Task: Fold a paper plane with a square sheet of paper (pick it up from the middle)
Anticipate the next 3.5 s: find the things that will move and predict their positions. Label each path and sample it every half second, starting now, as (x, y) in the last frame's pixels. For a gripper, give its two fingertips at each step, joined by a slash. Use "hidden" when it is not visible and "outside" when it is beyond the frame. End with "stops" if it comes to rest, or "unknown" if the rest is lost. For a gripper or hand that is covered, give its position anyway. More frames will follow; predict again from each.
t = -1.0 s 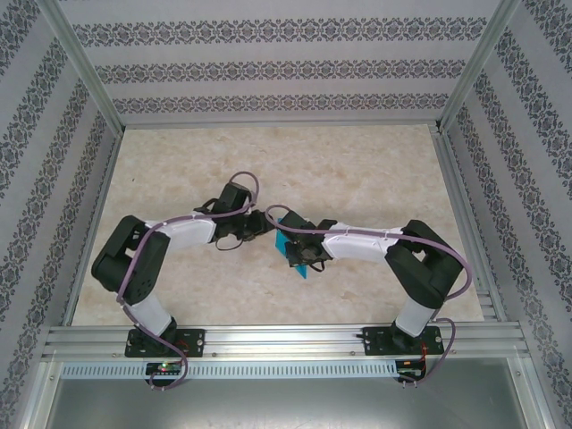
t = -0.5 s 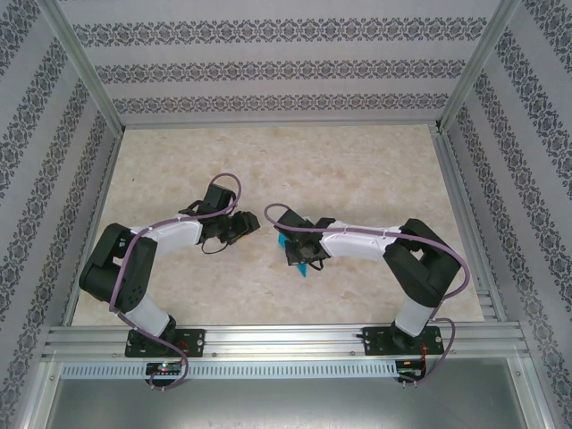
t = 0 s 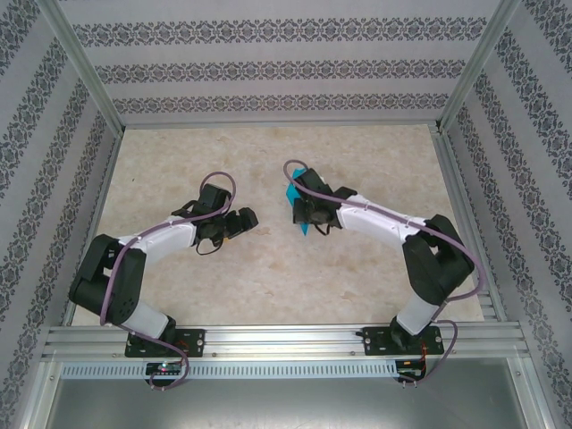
robot's left gripper: (231, 236)/(253, 223) (224, 238)/(250, 226) (224, 239)/(249, 227) (215, 227)/(243, 215) (158, 207)/(191, 196) (147, 216)/(179, 208) (166, 203)/(198, 202) (171, 200)/(202, 200)
robot's right gripper: (302, 214)/(303, 214) (300, 202)/(303, 202) (298, 207)/(304, 207) (291, 182)/(312, 184) (370, 171)/(403, 182) (398, 195)/(429, 207) (385, 187)/(416, 193) (382, 187)/(413, 192)

